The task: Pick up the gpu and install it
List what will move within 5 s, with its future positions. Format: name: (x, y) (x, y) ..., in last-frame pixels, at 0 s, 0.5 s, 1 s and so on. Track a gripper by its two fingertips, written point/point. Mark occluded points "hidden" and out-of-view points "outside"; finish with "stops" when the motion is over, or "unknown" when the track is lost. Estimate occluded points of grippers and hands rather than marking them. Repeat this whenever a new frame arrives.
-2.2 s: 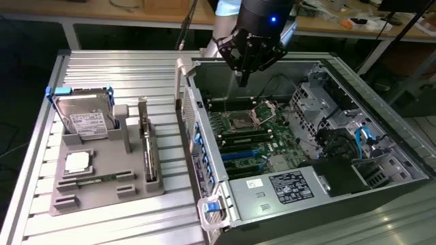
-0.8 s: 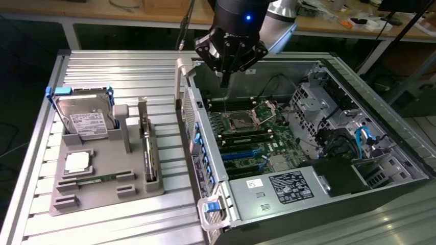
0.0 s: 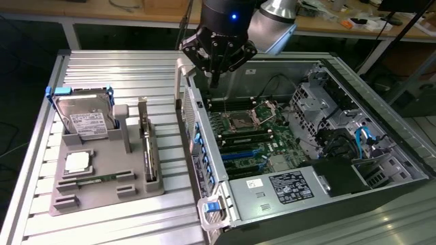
gripper: (214, 84)/(214, 84) (207, 85)/(206, 85) (200, 85)/(200, 85) (194, 85)/(194, 85) (188, 85)/(188, 85) (182, 86)/(181, 86) (175, 86)/(175, 86) (168, 86)/(168, 86) (159, 87)/(159, 87) (150, 87)/(150, 87) (143, 88)/(143, 88)

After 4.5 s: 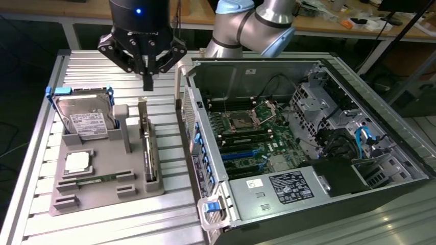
gripper: (150, 87)/(150, 87) (143, 88)/(143, 88) (141, 88)/(140, 88) (141, 88)/(140, 88) (142, 88)/(138, 88) (148, 88)/(133, 88) (153, 87)/(126, 88) (153, 88)/(123, 90) (151, 92)/(121, 93) (150, 94)/(121, 96) (152, 96)/(123, 98)

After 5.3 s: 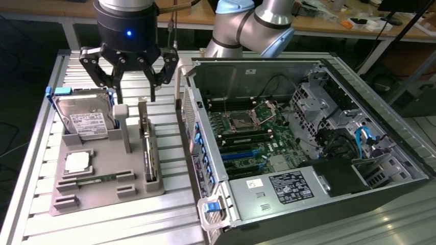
gripper: (152, 98)/(123, 100) (153, 105)/(125, 107) (154, 109)/(125, 112) (155, 113)/(127, 116) (155, 118)/(128, 121) (154, 123)/(131, 125) (154, 127)/(132, 129) (154, 130)/(132, 133) (155, 134)/(133, 136) (158, 136)/(137, 139) (158, 139)/(137, 142)

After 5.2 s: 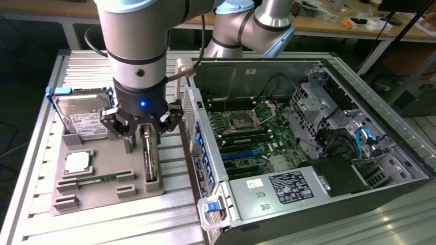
gripper: (158, 140)/(137, 143) (159, 143)/(138, 145) (159, 145)/(138, 148) (159, 147)/(139, 150) (158, 147)/(139, 150) (153, 148)/(145, 150) (153, 148)/(145, 150) (153, 148)/(145, 149) (153, 145)/(144, 147) stops

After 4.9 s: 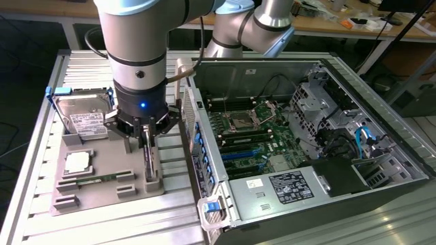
graphics card with metal bracket: (148, 140) (148, 139) (147, 138) (147, 137) (147, 134) (146, 131) (146, 128) (145, 125) (145, 120) (145, 116) (144, 113)
gripper: (153, 142)/(144, 144) (152, 141)/(144, 142) (152, 140)/(144, 142) (152, 139)/(144, 140) (152, 136)/(143, 137) (152, 132)/(143, 133) (151, 128)/(142, 130) (151, 124)/(142, 125) (151, 119)/(141, 120) (150, 115)/(140, 116) (150, 111)/(140, 112)

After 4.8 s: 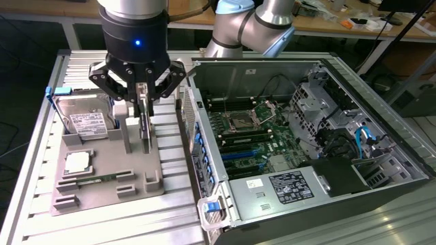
graphics card with metal bracket: (144, 114) (144, 110) (144, 106) (143, 102) (143, 99) (147, 97) (152, 96) (160, 95) (169, 95) (176, 95) (181, 94)
gripper: (150, 113)/(140, 114) (150, 108)/(140, 109) (150, 103)/(139, 104) (149, 97)/(138, 98) (149, 94)/(138, 95) (150, 92)/(139, 93) (157, 92)/(146, 93) (164, 92)/(153, 92) (172, 91)/(161, 92) (179, 90)/(169, 91) (185, 88)/(174, 88)

